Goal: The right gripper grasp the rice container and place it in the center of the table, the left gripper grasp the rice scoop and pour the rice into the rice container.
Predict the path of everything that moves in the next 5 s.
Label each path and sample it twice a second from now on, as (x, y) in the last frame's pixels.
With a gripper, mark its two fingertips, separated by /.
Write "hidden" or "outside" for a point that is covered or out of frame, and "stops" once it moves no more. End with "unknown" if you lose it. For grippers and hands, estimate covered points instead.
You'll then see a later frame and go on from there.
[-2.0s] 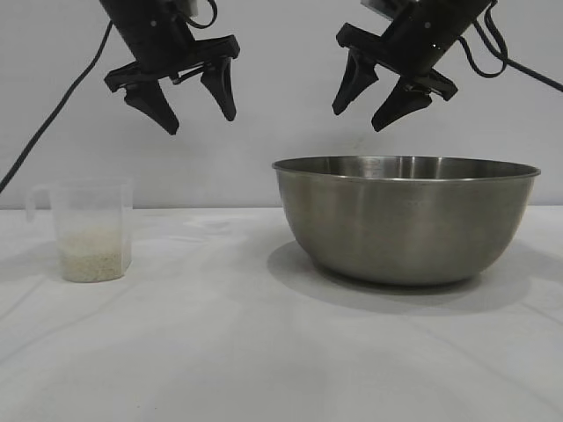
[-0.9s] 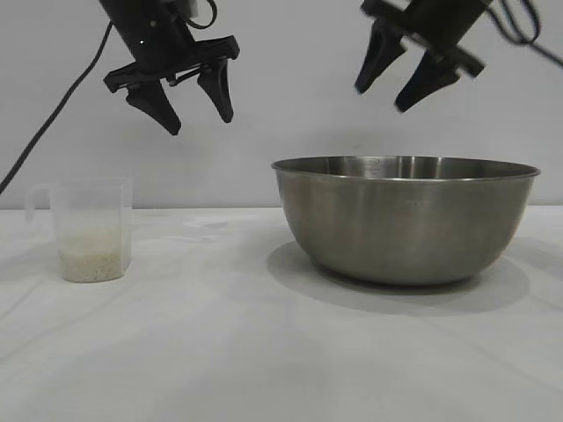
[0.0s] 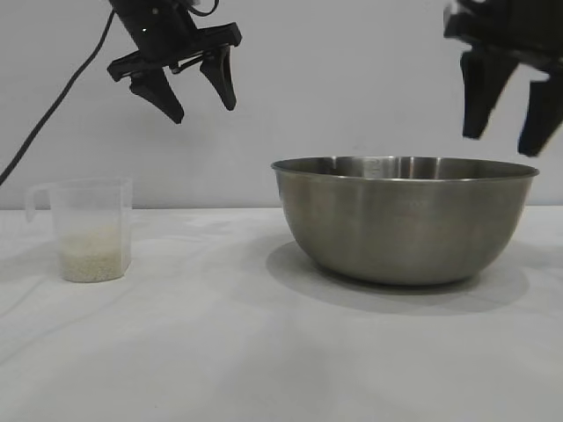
stainless steel bowl: (406, 218) (403, 219) (340, 237) (314, 243) stops
left gripper: (179, 122)/(231, 109) (179, 121)/(231, 108) (179, 121)/(231, 108) (179, 121)/(231, 108) (179, 121)/(231, 108) (178, 122)/(230, 110) (179, 121)/(230, 109) (181, 117)/(233, 103) (180, 95)/(232, 80) (176, 87)/(229, 72) (171, 54)/(219, 44)
right gripper: (472, 137)/(527, 155) (512, 192)/(528, 196) (444, 202)/(457, 203) (396, 202)/(448, 197) (371, 103)/(431, 115) (493, 128)/(556, 132) (557, 18)/(561, 22) outside outside outside outside

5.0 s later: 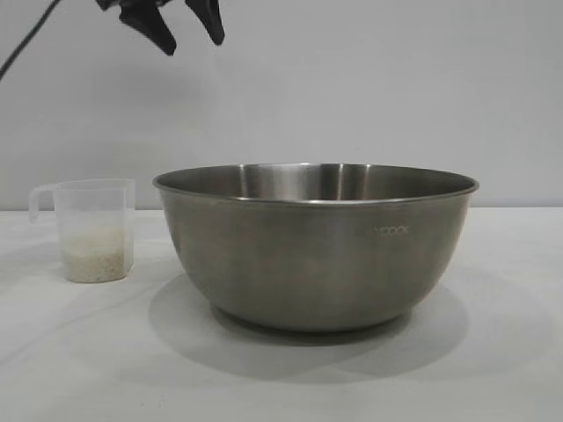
clear plastic measuring cup: (89, 229) (89, 229) (89, 229) (89, 229) (89, 229) (89, 229) (89, 229) (89, 229) (92, 229) (104, 227) (118, 206)
left gripper: (171, 54)/(219, 44) outside outside outside outside outside (10, 189)/(36, 190) (16, 194)/(44, 194) (39, 197)/(55, 198) (64, 192)/(75, 192) (81, 169)/(91, 169)

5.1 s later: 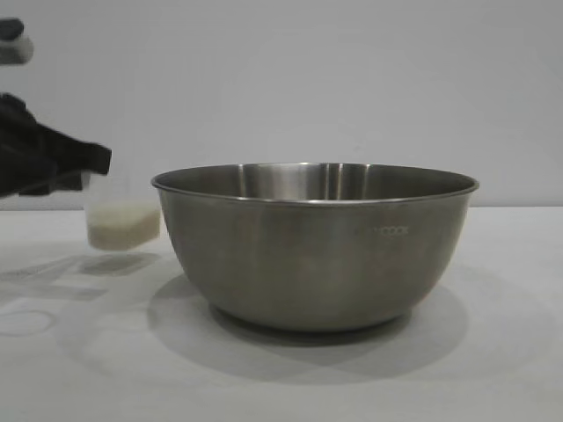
clear plastic measuring cup: (121, 200) (182, 89) (224, 77) (239, 87) (267, 95) (267, 95) (269, 94) (271, 92) (263, 87) (232, 44) (124, 93)
left gripper: (84, 163)/(95, 163) (147, 41)/(155, 45) (214, 21)/(216, 11) (239, 32)/(251, 18) (268, 32)/(284, 18) (269, 31)/(286, 18) (276, 30)/(293, 16) (283, 29)/(300, 14) (269, 28)/(285, 16) (196, 3)/(205, 1) (87, 50)/(95, 50)

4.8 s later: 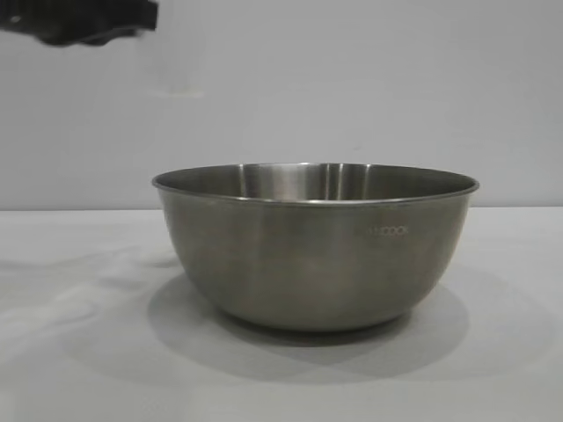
clear plastic measuring cup: (172, 46) (73, 143) (30, 216) (28, 235) stops
left gripper: (134, 2)/(142, 2) (35, 103)/(43, 103) (0, 174)/(2, 172) outside outside outside outside outside outside outside outside

